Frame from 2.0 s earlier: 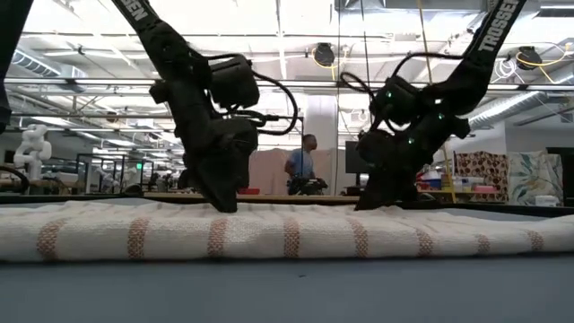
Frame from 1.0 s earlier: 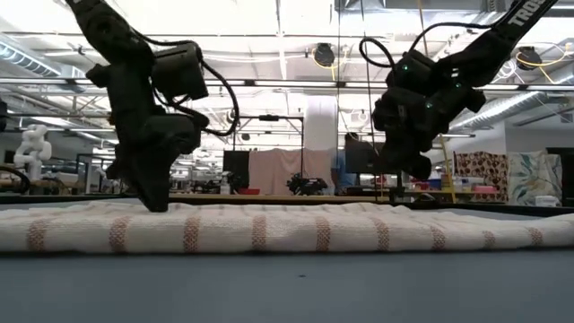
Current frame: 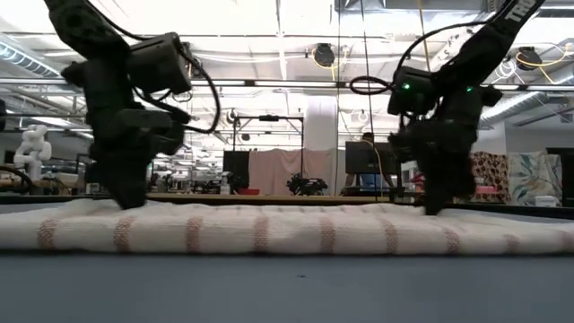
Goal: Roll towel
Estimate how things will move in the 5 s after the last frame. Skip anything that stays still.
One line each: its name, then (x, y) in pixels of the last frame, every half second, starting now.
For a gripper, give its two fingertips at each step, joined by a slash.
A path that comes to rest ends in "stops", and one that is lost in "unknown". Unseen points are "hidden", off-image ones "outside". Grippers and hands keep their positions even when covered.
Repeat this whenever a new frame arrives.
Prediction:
white towel with red stripes: (278, 228) (330, 232) (330, 232) (330, 232) (337, 232) (351, 230) (353, 230) (356, 230) (350, 236) (335, 238) (328, 237)
robot's left gripper: (139, 219)/(144, 216) (188, 191)/(191, 189) (203, 145)/(207, 136) (159, 170)/(165, 164) (163, 241)/(170, 240) (196, 221)/(199, 220) (182, 152)/(186, 147) (119, 219)/(121, 218) (133, 226)/(133, 227) (167, 196)/(169, 196) (184, 134)/(187, 127)
robot's right gripper: (442, 229)/(442, 229) (516, 223)/(516, 223) (423, 109)/(423, 109) (460, 149)/(460, 149) (467, 196)/(467, 196) (485, 202)/(485, 202) (432, 172)/(432, 172) (439, 206)/(439, 206) (485, 237)/(485, 237) (470, 206)/(470, 206) (467, 149)/(467, 149)

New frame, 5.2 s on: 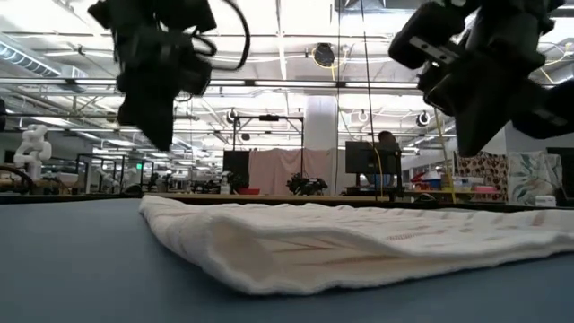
white towel with red stripes: (328, 237) (328, 237) (321, 230) (309, 223) (287, 222) (269, 222) (269, 222) (268, 222) (267, 222) (267, 221) (262, 219)
robot's left gripper: (164, 155)/(167, 149) (139, 221)/(143, 220) (164, 225)/(168, 225) (161, 212)/(163, 213) (163, 190)/(164, 191) (160, 174)/(160, 172) (175, 165)/(177, 160) (167, 163)/(169, 158) (167, 163)/(169, 158) (173, 160)/(176, 154) (251, 119)/(257, 108)
robot's right gripper: (465, 159)/(465, 159) (469, 186)/(469, 186) (502, 220)/(502, 220) (491, 209)/(491, 209) outside (516, 198)/(555, 212) (530, 234)/outside (536, 230)/outside (524, 242)/(552, 252) (512, 221)/(514, 221) (490, 162)/(491, 162)

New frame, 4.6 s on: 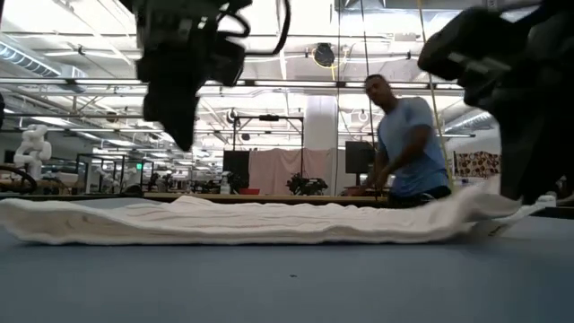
white towel with red stripes: (267, 221) (260, 218) (267, 215) (267, 215) (270, 224) (273, 226) (274, 226) (274, 227) (274, 227) (272, 230) (270, 234)
robot's left gripper: (192, 149)/(194, 142) (251, 116)/(257, 105) (269, 118)/(272, 114) (209, 195)/(210, 193) (140, 202)/(143, 199) (238, 147)/(239, 143) (271, 160)/(268, 167) (282, 164)/(276, 167) (293, 187)/(287, 189) (256, 190)/(255, 186) (179, 203)/(179, 198)
robot's right gripper: (516, 202)/(517, 203) (480, 156)/(481, 157) (481, 148)/(482, 149) (499, 154)/(500, 155) (547, 163)/(547, 163) (535, 159)/(535, 160) (536, 158)/(536, 158) (540, 156)/(541, 157) (536, 153)/(536, 153) (547, 152)/(547, 153) (549, 153)/(549, 153)

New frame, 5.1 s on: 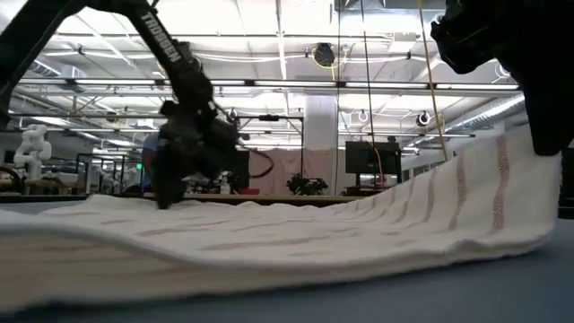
white towel with red stripes: (269, 235) (274, 241) (278, 246) (278, 246) (278, 246) (278, 246) (278, 246) (265, 226) (274, 193) (286, 177) (302, 181)
robot's left gripper: (156, 215)/(157, 211) (137, 181)/(138, 177) (237, 164)/(237, 158) (243, 190)/(237, 190) (245, 201)/(239, 202) (246, 209)/(239, 211) (239, 212)/(239, 212) (233, 156)/(233, 156) (218, 113)/(219, 113) (194, 95)/(194, 95) (222, 106)/(222, 106)
robot's right gripper: (551, 155)/(552, 156) (557, 160)/(557, 160) (525, 151)/(525, 151) (520, 150)/(520, 151) (526, 150)/(527, 150) (522, 146)/(523, 147) (520, 145)/(521, 146) (471, 132)/(472, 133) (429, 104)/(429, 105) (404, 80)/(404, 81) (442, 121)/(443, 121)

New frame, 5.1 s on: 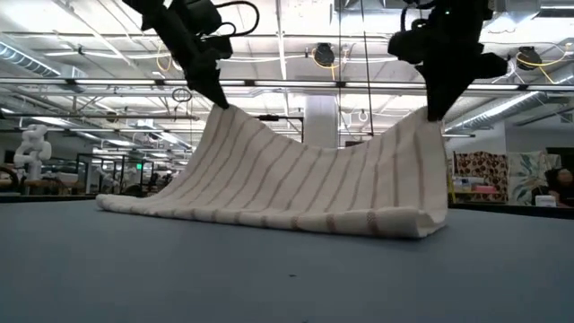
white towel with red stripes: (305, 183) (294, 172) (294, 177) (291, 182) (285, 186) (281, 192) (284, 205) stops
robot's left gripper: (224, 106)/(224, 106) (169, 111)/(169, 111) (141, 143)/(141, 143) (164, 147)/(164, 147) (149, 152)/(149, 152) (143, 152)/(141, 151) (135, 152)/(130, 148) (145, 152)/(142, 147) (141, 168)/(139, 165) (140, 167)/(137, 162) (129, 160)/(125, 152)
robot's right gripper: (434, 121)/(435, 121) (408, 97)/(409, 98) (444, 133)/(445, 134) (444, 128)/(445, 128) (420, 121)/(421, 122) (403, 106)/(418, 121) (383, 82)/(407, 112) (378, 75)/(400, 104) (391, 101)/(413, 123) (414, 99)/(435, 122) (447, 117)/(463, 139)

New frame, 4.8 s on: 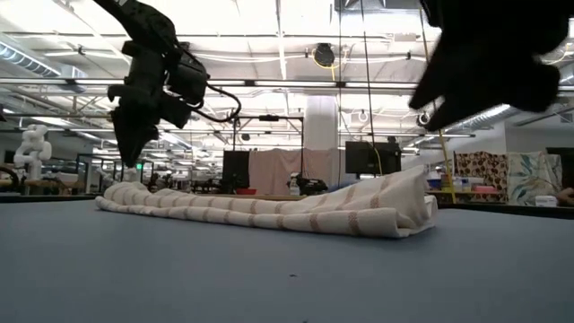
white towel with red stripes: (285, 208) (285, 208) (285, 208) (286, 208) (289, 206) (290, 205) (290, 205) (290, 205) (290, 205) (305, 174) (312, 178)
robot's left gripper: (127, 165)/(123, 160) (152, 157)/(149, 148) (176, 152)/(172, 141) (192, 146)/(187, 135) (191, 149)/(187, 141) (145, 156)/(142, 150) (150, 171)/(146, 166) (141, 186)/(138, 178) (131, 185)/(130, 184) (156, 141)/(156, 141) (206, 113)/(206, 113)
robot's right gripper: (414, 112)/(428, 132) (429, 123)/(445, 149) (409, 152)/(428, 179) (391, 173)/(413, 200) (389, 176)/(393, 181) (396, 180)/(396, 180) (396, 179)/(397, 180) (396, 179)/(397, 180) (396, 179)/(397, 180) (409, 97)/(409, 98) (438, 92)/(438, 93)

